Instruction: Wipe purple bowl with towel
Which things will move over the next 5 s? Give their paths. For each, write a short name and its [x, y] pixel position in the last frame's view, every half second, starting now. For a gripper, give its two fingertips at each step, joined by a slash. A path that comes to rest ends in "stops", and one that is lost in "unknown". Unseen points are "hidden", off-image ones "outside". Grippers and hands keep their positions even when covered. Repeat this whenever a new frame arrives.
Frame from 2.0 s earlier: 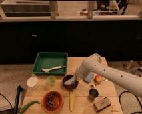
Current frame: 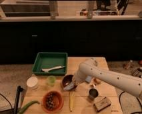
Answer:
gray towel: [70, 87] [70, 83] [67, 80] [64, 82] [66, 87] [69, 88] [71, 83] [69, 81] [65, 82] [64, 87] [68, 87]
robot's right gripper: [74, 83]/[74, 82] [75, 79]/[75, 78] [71, 76]/[70, 75] [68, 78]/[67, 78] [70, 83]/[69, 82] [75, 84]/[74, 83] [76, 80]/[75, 79] [73, 76]/[72, 75] [68, 77]/[67, 76] [68, 83]/[67, 82] [74, 84]/[72, 84]

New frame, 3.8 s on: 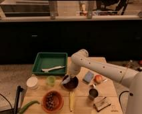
gray towel: [67, 80] [63, 86] [67, 88] [69, 85] [71, 83] [69, 85] [67, 86] [67, 88] [72, 87] [72, 85] [70, 83]
purple bowl: [70, 83] [70, 83] [70, 83] [70, 83] [71, 83] [71, 83] [71, 83] [71, 83] [73, 83] stops
robot's right gripper: [71, 76]/[70, 76] [67, 81]/[66, 80] [71, 84]/[70, 84] [76, 83]/[75, 82] [75, 78]/[74, 77] [70, 76]/[69, 75] [67, 79]/[66, 79] [71, 85]/[69, 84] [76, 85]/[75, 85] [77, 82]/[76, 81] [74, 79]/[73, 78]

